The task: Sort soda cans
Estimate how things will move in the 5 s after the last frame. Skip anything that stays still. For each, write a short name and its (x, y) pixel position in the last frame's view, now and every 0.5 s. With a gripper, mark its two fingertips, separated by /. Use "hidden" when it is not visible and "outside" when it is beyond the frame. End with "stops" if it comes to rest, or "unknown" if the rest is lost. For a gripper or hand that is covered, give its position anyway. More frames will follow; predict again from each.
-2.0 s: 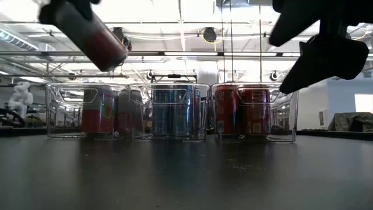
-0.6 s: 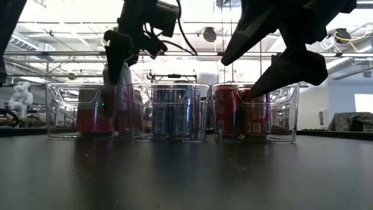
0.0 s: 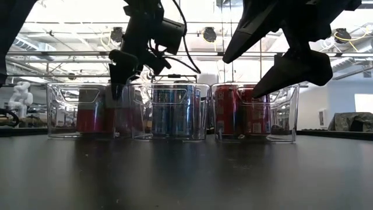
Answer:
robot's left gripper: (118, 98)/(114, 99) (120, 103)/(115, 106) (119, 103)/(114, 106) (118, 103)/(113, 106) (116, 102)/(109, 106) (122, 81)/(118, 84) (130, 31)/(133, 20) outside (94, 27)/outside (93, 51)/(78, 31) (92, 64)/(74, 44)
robot's right gripper: (224, 65)/(251, 98) (225, 66)/(252, 98) (225, 66)/(252, 98) (225, 66)/(252, 98) (224, 65)/(252, 98) (227, 65)/(254, 99) (235, 69)/(255, 100) outside/(337, 123) (324, 60)/(310, 66) (296, 53)/(291, 66) (294, 65)/(290, 81)

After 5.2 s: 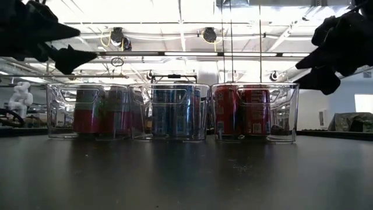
robot's left gripper: (95, 55)/(76, 32) (94, 53)/(68, 28) (94, 54)/(69, 29) (97, 56)/(80, 32) (97, 56)/(81, 33) (98, 57)/(83, 37) stops
robot's right gripper: (295, 67)/(290, 86) (299, 56)/(289, 79) (294, 53)/(285, 73) (294, 45)/(285, 66) (304, 59)/(295, 80) (303, 60)/(294, 79) (299, 52)/(290, 71) (293, 54)/(284, 72) (292, 68)/(283, 83) stops

